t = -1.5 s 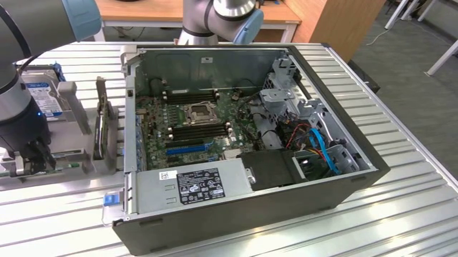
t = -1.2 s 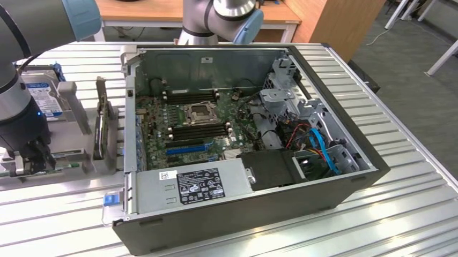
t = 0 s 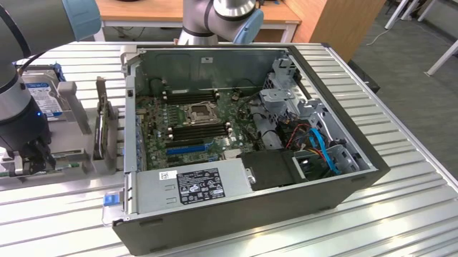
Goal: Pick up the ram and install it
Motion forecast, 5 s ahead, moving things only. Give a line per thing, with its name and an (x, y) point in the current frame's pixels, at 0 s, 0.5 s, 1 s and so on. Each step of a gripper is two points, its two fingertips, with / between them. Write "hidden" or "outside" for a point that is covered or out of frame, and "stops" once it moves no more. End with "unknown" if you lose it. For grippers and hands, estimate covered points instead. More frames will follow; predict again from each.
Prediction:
green RAM stick: (39, 172) (39, 171) (38, 170) (37, 168) (35, 165) (32, 161) (29, 157) (26, 152) (23, 148) (20, 144) (16, 140)
black robot gripper: (39, 171)/(39, 168) (39, 170)/(39, 167) (37, 168)/(38, 166) (35, 166)/(36, 163) (33, 163)/(34, 161) (29, 159)/(30, 156) (25, 155)/(26, 152) (21, 150)/(22, 147) (16, 145)/(17, 142) (12, 140)/(13, 137) (8, 135)/(9, 132)

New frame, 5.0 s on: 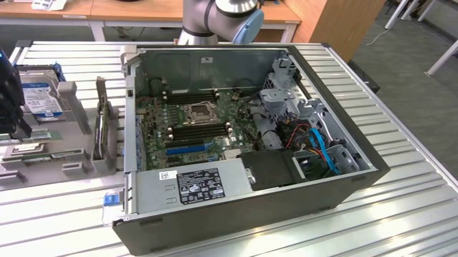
green RAM stick: (16, 140) (13, 136) (10, 132) (7, 128) (5, 123) (2, 118) (0, 113) (0, 108) (0, 103) (0, 99) (0, 99)
black robot gripper: (8, 135)/(9, 132) (4, 130)/(5, 127) (2, 126)/(3, 124) (0, 123)/(1, 120) (0, 118)/(0, 116) (0, 114)/(0, 111) (0, 110)/(0, 107) outside outside outside outside

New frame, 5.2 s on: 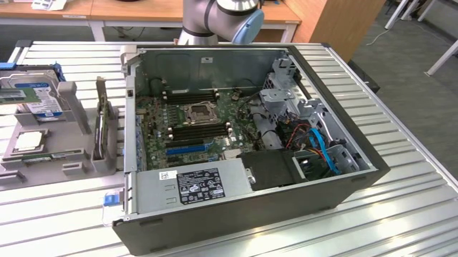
green RAM stick: (0, 99) (0, 98) (1, 97) (4, 96) (11, 96) (19, 95) (26, 95) (34, 95) (42, 94) (50, 94) (59, 93)
black robot gripper: outside (0, 95)/(0, 92) (4, 95)/(4, 92) (10, 94)/(11, 91) (18, 94)/(19, 91) (26, 93)/(27, 90) (34, 93)/(35, 90) (43, 92)/(44, 90) (52, 92)/(53, 89) (62, 92)/(63, 89) (72, 91)/(73, 88)

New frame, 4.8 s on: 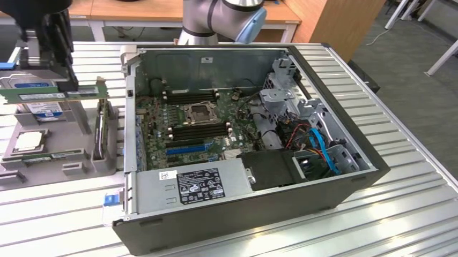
green RAM stick: (55, 94) (64, 93) (73, 93) (83, 92) (94, 92) (105, 91) (116, 90) (128, 89) (140, 89) (152, 88) (163, 88)
black robot gripper: (68, 91)/(69, 89) (78, 91)/(79, 88) (87, 90)/(88, 88) (97, 90)/(98, 87) (108, 90)/(108, 87) (119, 89)/(120, 86) (130, 88)/(131, 85) (142, 87)/(143, 84) (154, 87)/(154, 84) (166, 86)/(166, 83) (177, 86)/(177, 83)

